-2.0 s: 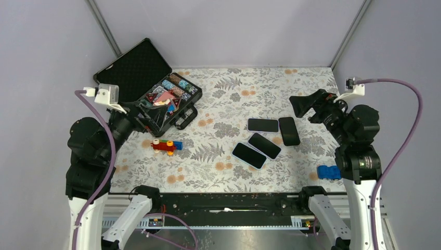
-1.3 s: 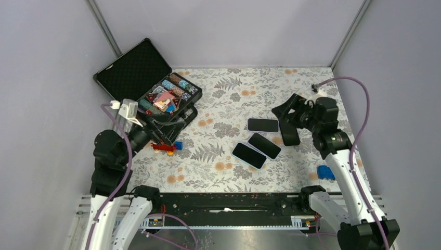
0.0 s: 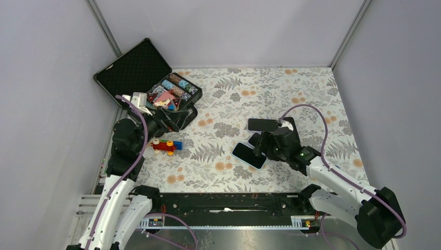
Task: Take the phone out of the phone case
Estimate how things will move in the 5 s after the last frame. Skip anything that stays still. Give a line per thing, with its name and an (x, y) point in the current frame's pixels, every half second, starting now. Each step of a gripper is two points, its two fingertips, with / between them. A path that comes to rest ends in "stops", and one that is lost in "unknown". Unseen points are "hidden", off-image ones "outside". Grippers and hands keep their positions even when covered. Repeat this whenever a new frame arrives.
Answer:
black smartphone: (249, 155) (249, 155) (248, 155) (244, 155) (237, 157) (237, 158) (237, 159) (233, 157) (229, 154) (222, 155) (216, 155)
light blue phone case: (249, 155) (249, 155) (248, 155) (244, 155) (237, 157) (237, 158) (237, 159) (233, 157) (229, 154) (222, 155) (216, 156)
robot's left gripper: (173, 109)/(188, 110) (173, 109)/(188, 110) (175, 111)/(189, 111) (176, 111)/(190, 111) (175, 111)/(190, 111) (174, 114)/(189, 113) (174, 115)/(189, 114) (175, 121)/(190, 116) (193, 139)/(206, 132) (197, 151)/(207, 140) (204, 150)/(212, 141)
robot's right gripper: (254, 150)/(271, 154) (253, 158)/(270, 162) (249, 156)/(267, 158) (244, 157)/(261, 155) (238, 166)/(254, 161) (233, 166)/(249, 157) (235, 168)/(251, 158) (234, 166)/(248, 158) (227, 160)/(241, 154) (218, 160)/(232, 160) (213, 158)/(225, 160)

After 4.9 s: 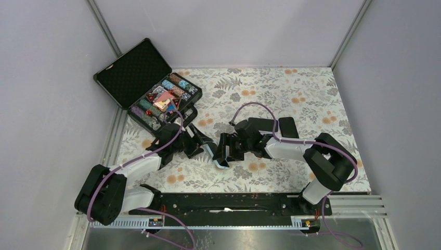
black smartphone: (217, 155) (214, 156) (212, 148) (213, 139) (217, 131) (217, 131) (216, 132) (213, 122) (210, 95) (204, 90) (203, 90)
light blue phone case: (216, 155) (213, 157) (211, 149) (213, 139) (217, 131) (217, 131) (216, 132) (213, 122) (210, 95) (204, 90) (203, 90)
robot's left gripper: (203, 150)/(212, 140) (206, 149)/(209, 145) (207, 144)/(208, 144) (211, 128)/(212, 128) (221, 120)/(221, 121) (219, 120)/(219, 122) (216, 119)/(216, 120) (211, 112)/(212, 112) (204, 83)/(204, 83) (197, 80)/(196, 79) (196, 81)/(195, 80)
robot's right gripper: (213, 158)/(226, 160) (209, 157)/(220, 160) (211, 157)/(222, 158) (212, 149)/(225, 147) (213, 144)/(219, 139) (216, 144)/(217, 143) (213, 142)/(214, 142) (213, 133)/(216, 130) (218, 109)/(219, 113) (225, 99)/(223, 103) (223, 98)/(222, 100)

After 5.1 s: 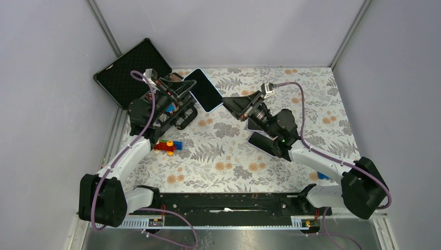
robot's right gripper: (222, 98)/(222, 100) (220, 96)/(219, 97) (220, 92)/(218, 94) (220, 91)/(218, 92) (221, 91)/(219, 92) (224, 95)/(215, 102) (211, 114)/(212, 113) (205, 114)/(209, 112) (204, 109)/(206, 107) (205, 110)/(206, 109) (207, 114)/(208, 113)

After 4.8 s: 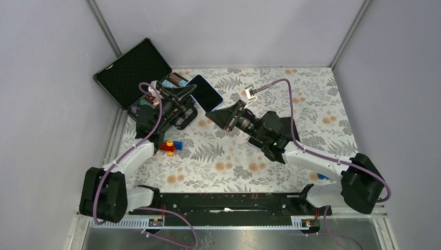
black smartphone: (205, 93) (205, 94) (205, 94) (205, 93) (205, 92) (207, 100) (205, 99) (204, 99) (203, 100) (207, 104) (217, 114)
light blue phone case: (205, 93) (205, 94) (205, 94) (205, 93) (205, 93) (207, 100) (205, 99) (204, 99) (203, 100) (207, 104) (217, 115)
robot's left gripper: (197, 86)/(196, 85) (197, 86)/(196, 85) (197, 86)/(197, 85) (197, 85)/(196, 83) (197, 85)/(196, 83) (199, 92)/(198, 91) (199, 92)/(198, 91) (198, 92)/(197, 91) (196, 92)/(195, 91) (198, 94)/(197, 92) (192, 109)/(198, 99)
robot's right gripper: (206, 113)/(207, 112) (207, 114)/(208, 113) (207, 114)/(209, 113) (208, 129)/(215, 126) (206, 129)/(215, 123) (216, 113)/(222, 113) (217, 113)/(221, 115) (217, 113)/(220, 116) (212, 112)/(212, 113) (212, 113)/(212, 114) (224, 119)/(225, 119)

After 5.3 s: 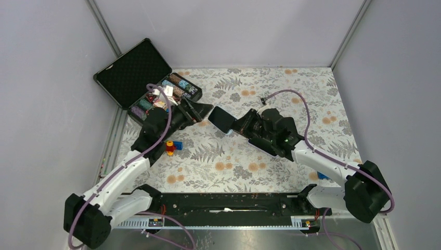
black smartphone: (223, 120) (225, 122) (225, 123) (225, 124) (225, 124) (225, 124) (225, 124) (225, 124) (223, 123) (195, 100) (195, 103)
light blue phone case: (223, 121) (225, 122) hidden (225, 126) (225, 126) (225, 126) (225, 126) (226, 126) (228, 126) (229, 113) (225, 108)
robot's left gripper: (201, 108)/(212, 105) (222, 117)/(232, 122) (224, 128)/(231, 133) (224, 125)/(230, 129) (223, 124)/(230, 129) (220, 124)/(230, 131) (222, 125)/(227, 129) (219, 121)/(226, 125) (220, 122)/(221, 122) (195, 103)/(196, 103) (191, 104)/(191, 104)
robot's right gripper: (228, 125)/(229, 125) (229, 126)/(230, 127) (229, 126)/(230, 127) (228, 127)/(229, 128) (228, 128)/(229, 129) (228, 128)/(229, 129) (228, 128)/(229, 129) (228, 127)/(229, 128) (229, 130)/(230, 131) (235, 119)/(237, 120) (226, 106)/(228, 107)

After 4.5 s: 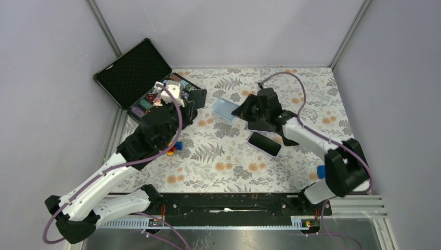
black smartphone: (194, 99) (195, 103) (196, 106) hidden hidden (213, 115) (213, 119) stops
robot's left gripper: (192, 101)/(193, 101) (191, 104)/(192, 104) (196, 107)/(197, 107) (205, 102)/(205, 102) (210, 109)/(210, 110) (213, 109)/(213, 109) (214, 114)/(214, 115) (218, 121)/(219, 123) (222, 127)/(225, 130) (225, 125)/(230, 131) (211, 105)/(225, 109)
robot's right gripper: (233, 113)/(234, 114) (227, 108)/(229, 109) (230, 102)/(243, 110) (245, 102)/(260, 108) (270, 105)/(287, 110) (284, 108)/(304, 112) (284, 108)/(304, 112) (287, 108)/(306, 113) (286, 110)/(305, 115) (283, 111)/(301, 117) (270, 123)/(288, 128)

